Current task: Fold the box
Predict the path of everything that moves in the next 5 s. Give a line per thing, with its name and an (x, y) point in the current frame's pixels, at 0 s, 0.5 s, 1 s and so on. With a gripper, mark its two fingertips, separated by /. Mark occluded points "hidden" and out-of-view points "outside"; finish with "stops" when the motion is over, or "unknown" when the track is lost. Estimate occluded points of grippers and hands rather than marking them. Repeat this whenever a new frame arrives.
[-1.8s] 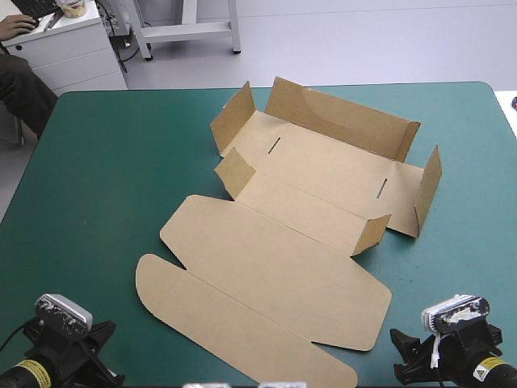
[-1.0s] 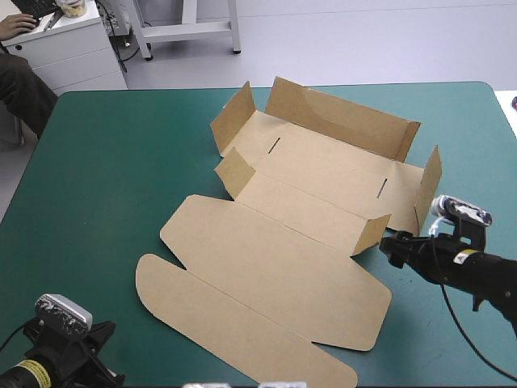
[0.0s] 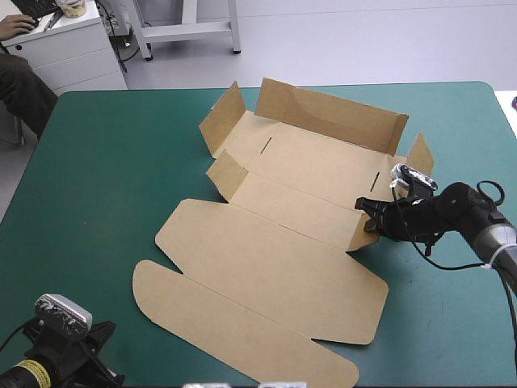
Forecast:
brown cardboard box: (280, 230) (284, 224) (302, 214) (307, 215) (287, 243) (286, 254) (288, 259) stops
left gripper: (110, 322)/(115, 326) (109, 314)/(114, 318) (88, 291)/(94, 296) (72, 274)/(79, 281) (74, 275)/(81, 282) (76, 276)/(83, 283) (76, 276)/(83, 283) (85, 269)/(92, 275) (106, 252)/(112, 258) (126, 236)/(132, 240) (161, 197)/(167, 202)
right gripper: (364, 229)/(368, 225) (359, 192)/(362, 187) (360, 155)/(364, 150) (343, 134)/(346, 129) (286, 154)/(288, 148) (273, 163)/(277, 155) (283, 149)/(294, 132) (310, 158)/(326, 137) (358, 197)/(378, 179) (406, 236)/(430, 221) (453, 304)/(481, 296)

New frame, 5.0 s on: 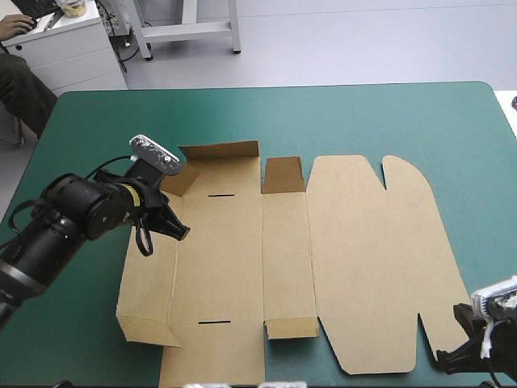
brown cardboard box: (289, 261) (289, 261) (289, 261) (289, 261) (289, 261) (289, 261) (290, 261) (290, 261) (293, 261) (289, 251) (281, 235)
left gripper: (162, 196)/(168, 200) (101, 180)/(98, 193) (88, 190)/(90, 200) (96, 216)/(102, 222) (135, 257)/(145, 260) (150, 269)/(162, 270) (151, 272)/(160, 274) (151, 275)/(159, 278) (155, 274)/(160, 277) (156, 233)/(161, 237) (175, 161)/(180, 166)
right gripper: (455, 306)/(483, 299) (452, 319)/(480, 311) (448, 323)/(475, 317) (446, 326)/(471, 320) stops

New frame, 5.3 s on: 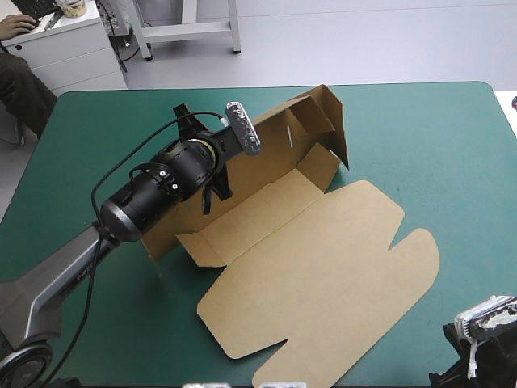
brown cardboard box: (295, 238) (299, 245) (280, 279) (279, 279) stops
left gripper: (229, 137)/(234, 143) (240, 147)/(244, 153) (235, 186)/(236, 192) (235, 183)/(236, 189) stops
right gripper: (443, 326)/(466, 321) (443, 326)/(466, 321) (443, 326)/(466, 320) (441, 323)/(463, 317) (439, 320)/(460, 314) (427, 289)/(477, 276) (416, 193)/(470, 186) (381, 114)/(427, 109) (375, 129)/(409, 126) (373, 150)/(397, 148) (372, 170)/(386, 170)

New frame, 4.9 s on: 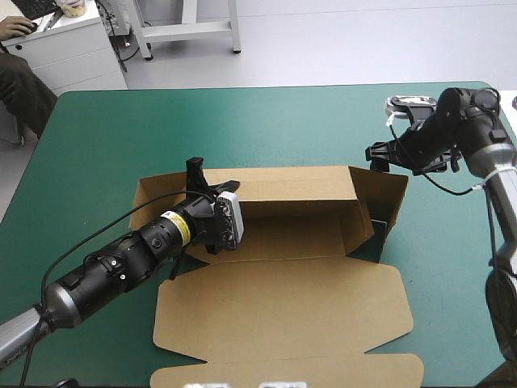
brown cardboard box: (279, 282) (269, 281) (259, 281) (252, 279) (248, 276) (251, 275) (253, 275) (247, 270) (250, 258) stops
left gripper: (238, 182)/(239, 188) (237, 178)/(237, 184) (235, 174)/(236, 180) (233, 170)/(234, 175) (232, 165)/(233, 171) (232, 164)/(233, 170) (232, 165)/(233, 170) (217, 156)/(219, 162) (200, 151)/(203, 156) (203, 154)/(205, 159) (205, 154)/(208, 159)
right gripper: (372, 168)/(387, 168) (371, 186)/(383, 185) (370, 205)/(379, 202) (369, 223)/(375, 218) (367, 240)/(370, 233) (354, 270)/(354, 262) (353, 274)/(354, 266) (370, 227)/(370, 219) (364, 146)/(363, 138) (357, 100)/(357, 92) (343, 126)/(343, 120)

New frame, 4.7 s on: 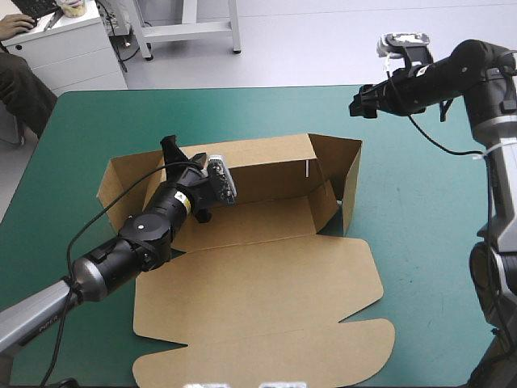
brown cardboard box: (250, 260) (250, 262) (250, 262) (249, 262) (248, 262) (246, 264) (245, 264) (254, 263) (262, 262) (274, 261) (295, 259)
left gripper: (204, 154)/(207, 159) (206, 154)/(208, 159) (206, 154)/(208, 159) (206, 154)/(208, 159) (206, 154)/(208, 159) (205, 154)/(208, 159) (206, 154)/(209, 159) (221, 159)/(223, 165) (235, 164)/(238, 172) (252, 169)/(256, 178) (275, 171)/(283, 185)
right gripper: (351, 113)/(351, 106) (339, 134)/(338, 128) (333, 148)/(334, 142) (334, 176)/(334, 169) (320, 194)/(318, 188) (306, 211)/(302, 204) (294, 210)/(292, 203) (303, 201)/(304, 196) (312, 193)/(317, 188) (323, 186)/(331, 182) (342, 184)/(350, 181)

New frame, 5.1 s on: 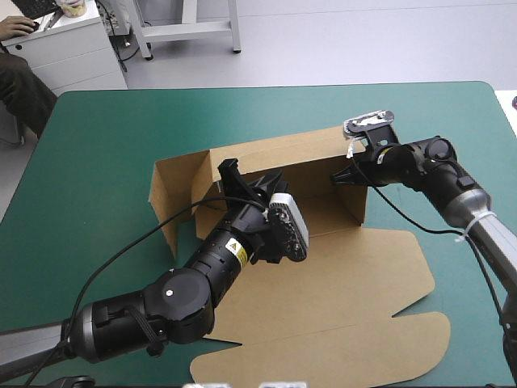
brown cardboard box: (299, 259) (309, 262) (316, 265) (313, 265) (311, 267) (306, 255) (301, 257) (296, 259) (296, 259) (296, 258) (299, 262)
left gripper: (279, 171)/(288, 187) (209, 149)/(228, 162) (135, 135)/(164, 145) (95, 203)/(118, 208) (107, 204)/(115, 208) (111, 199)/(118, 203) (110, 202)/(118, 206) (110, 204)/(118, 208) stops
right gripper: (346, 183)/(354, 180) (357, 186)/(365, 182) (366, 188)/(374, 185) (365, 188)/(373, 185) (359, 184)/(367, 180) (343, 153)/(351, 151) (342, 149)/(350, 146) (342, 145)/(348, 142) (337, 154)/(343, 151) (332, 173)/(337, 170) (336, 178)/(342, 175)

